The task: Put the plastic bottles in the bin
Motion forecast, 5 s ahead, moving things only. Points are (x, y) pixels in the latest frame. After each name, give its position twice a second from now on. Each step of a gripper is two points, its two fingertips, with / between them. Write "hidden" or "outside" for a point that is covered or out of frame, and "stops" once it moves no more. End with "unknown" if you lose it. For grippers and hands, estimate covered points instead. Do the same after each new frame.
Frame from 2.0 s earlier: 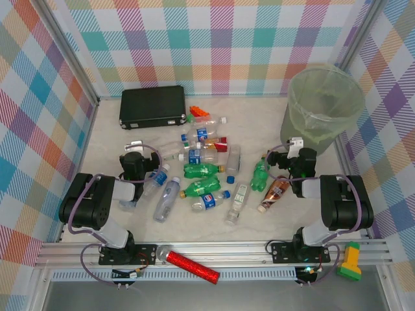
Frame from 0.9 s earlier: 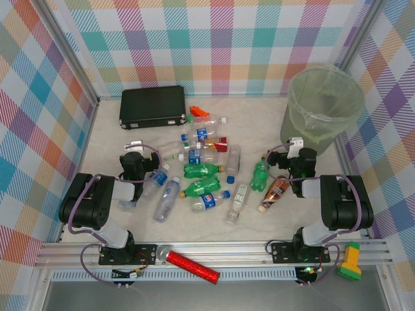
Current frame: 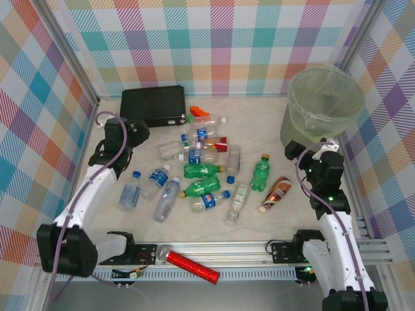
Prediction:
brown-labelled bottle: (275, 194) (275, 194) (275, 194) (275, 194) (275, 195) (282, 177) (298, 140) (318, 93) (320, 96) (315, 102) hidden
robot's left gripper: (119, 140)/(140, 127) (169, 161)/(190, 157) (188, 175)/(210, 177) (190, 175)/(212, 177) (190, 174)/(211, 177) (188, 172)/(210, 175) (186, 167)/(209, 170) (176, 165)/(199, 168) (165, 165)/(188, 168) (163, 166)/(186, 168) (164, 169)/(187, 171)
robot's right gripper: (292, 142)/(312, 152) (282, 162)/(300, 176) (274, 177)/(292, 192) (275, 180)/(291, 193) (275, 184)/(287, 194) (282, 172)/(293, 181) (305, 113)/(318, 122) (329, 69)/(345, 79) (325, 75)/(343, 81) (310, 83)/(338, 91) (283, 88)/(312, 93)

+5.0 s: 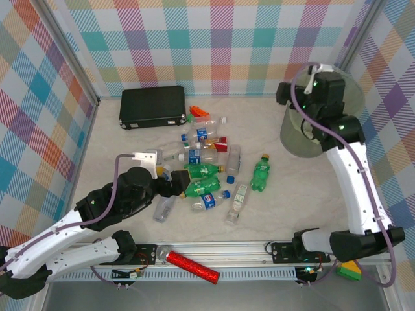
clear bottle with white label: (238, 202) (238, 202) (238, 202) (238, 202) (238, 202) (238, 201) (244, 190) (257, 165) hidden hidden hidden
robot's left gripper: (164, 169)/(187, 171) (173, 181)/(195, 185) (172, 182)/(194, 186) (169, 184)/(190, 188) (162, 183)/(183, 187) (161, 184)/(182, 188) (161, 184)/(182, 187) (159, 175)/(181, 179) (178, 166)/(199, 174) (181, 163)/(202, 172) (170, 164)/(190, 173)
robot's right gripper: (284, 87)/(313, 92) (251, 134)/(277, 137) (244, 171)/(265, 177) (237, 184)/(255, 191) (235, 190)/(252, 196) (235, 192)/(248, 196) (236, 178)/(248, 182) (253, 144)/(268, 147) (280, 103)/(300, 104) (326, 61)/(348, 66) (318, 65)/(337, 69)

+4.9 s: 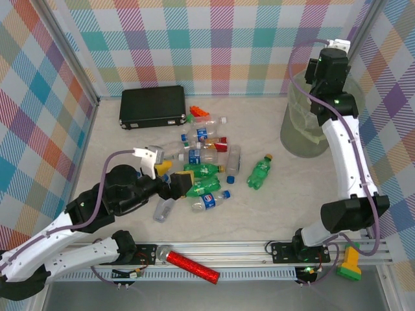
green bottle with yellow cap: (259, 172) (259, 172) (259, 172) (259, 172) (259, 172) (259, 172) (260, 172) (268, 155) (278, 133) (291, 108) (313, 77)
robot's left gripper: (173, 164)/(193, 173) (167, 165)/(187, 174) (166, 165)/(187, 174) (170, 165)/(192, 170) (171, 169)/(193, 173) (169, 175)/(191, 180) (169, 175)/(189, 181) (168, 175)/(189, 180) (168, 174)/(190, 178) (172, 172)/(194, 177) (169, 171)/(191, 175)
robot's right gripper: (319, 63)/(338, 66) (314, 70)/(334, 74) (306, 74)/(335, 81) (282, 113)/(309, 119) (261, 144)/(285, 150) (251, 163)/(272, 170) (254, 168)/(270, 177) (253, 171)/(265, 177) (259, 149)/(271, 155) (283, 109)/(299, 114) (312, 75)/(330, 80)

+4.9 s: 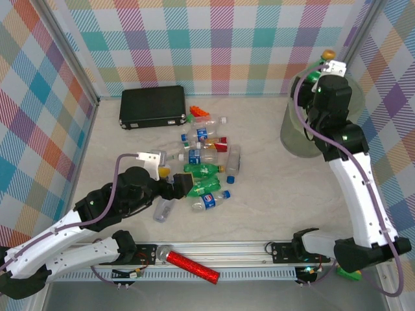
green bottle with yellow cap: (313, 77) hidden (314, 95) hidden hidden hidden hidden hidden hidden hidden hidden
robot's left gripper: (170, 171)/(191, 175) (165, 172)/(186, 176) (158, 175)/(179, 178) (157, 175)/(180, 177) (162, 177)/(185, 179) (170, 180)/(194, 181) (174, 174)/(198, 176) (175, 177)/(199, 180) (169, 178)/(192, 182) (162, 180)/(185, 184) (161, 179)/(183, 183)
robot's right gripper: (303, 79)/(322, 84) (320, 77)/(337, 82) (311, 77)/(335, 84) (304, 78)/(332, 85) (259, 117)/(285, 119) (232, 142)/(256, 141) (228, 154)/(247, 156) (227, 152)/(245, 158) (227, 153)/(241, 158) (228, 157)/(241, 161) (234, 151)/(245, 154)

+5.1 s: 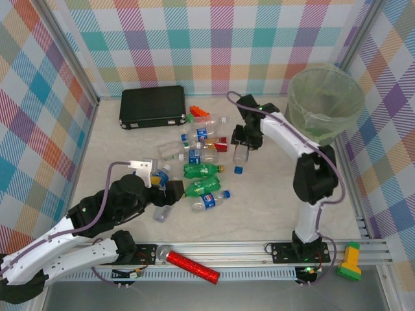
clear bottle with blue cap: (242, 153) (279, 106) (318, 76) (311, 89) hidden hidden hidden hidden hidden hidden hidden
robot's left gripper: (160, 179)/(182, 182) (163, 177)/(184, 180) (161, 177)/(182, 179) (151, 180)/(172, 182) (148, 180)/(169, 182) (149, 181)/(170, 183) (159, 184)/(181, 186) (166, 191)/(190, 194) (176, 195)/(196, 201) (186, 197)/(203, 206) (197, 207)/(211, 218)
robot's right gripper: (236, 144)/(248, 147) (276, 87)/(289, 90) (321, 52)/(336, 56) (314, 68)/(327, 72) (314, 80)/(339, 88) (310, 77)/(338, 87) (268, 113)/(294, 117) (244, 157)/(265, 159) (246, 160)/(264, 160) (244, 167)/(261, 167) (243, 168)/(261, 169)

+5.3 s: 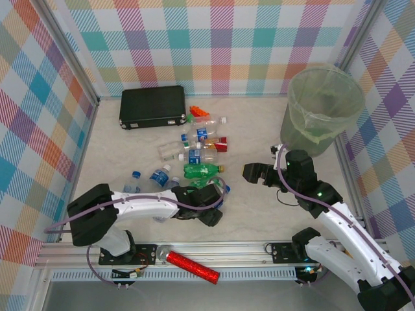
clear Pepsi bottle: (215, 201) (219, 198) (222, 192) (225, 186) (227, 178) (244, 151) (275, 116) (307, 92) (310, 94) (303, 100) hidden
robot's left gripper: (202, 205)/(216, 216) (207, 204)/(218, 212) (213, 192)/(224, 199) (215, 193)/(226, 201) (212, 190)/(230, 202) (205, 180)/(225, 194) (193, 179)/(213, 192) (184, 182)/(204, 195) (176, 185)/(196, 196) (172, 185)/(192, 196) (168, 182)/(190, 191)
robot's right gripper: (243, 169)/(261, 170) (241, 170)/(257, 173) (236, 168)/(243, 172) (232, 165)/(236, 169) (233, 164)/(236, 166) (249, 129)/(256, 130) (287, 89)/(296, 90) (322, 59)/(333, 62) (321, 65)/(330, 67) (303, 67)/(330, 73) (298, 67)/(325, 75)

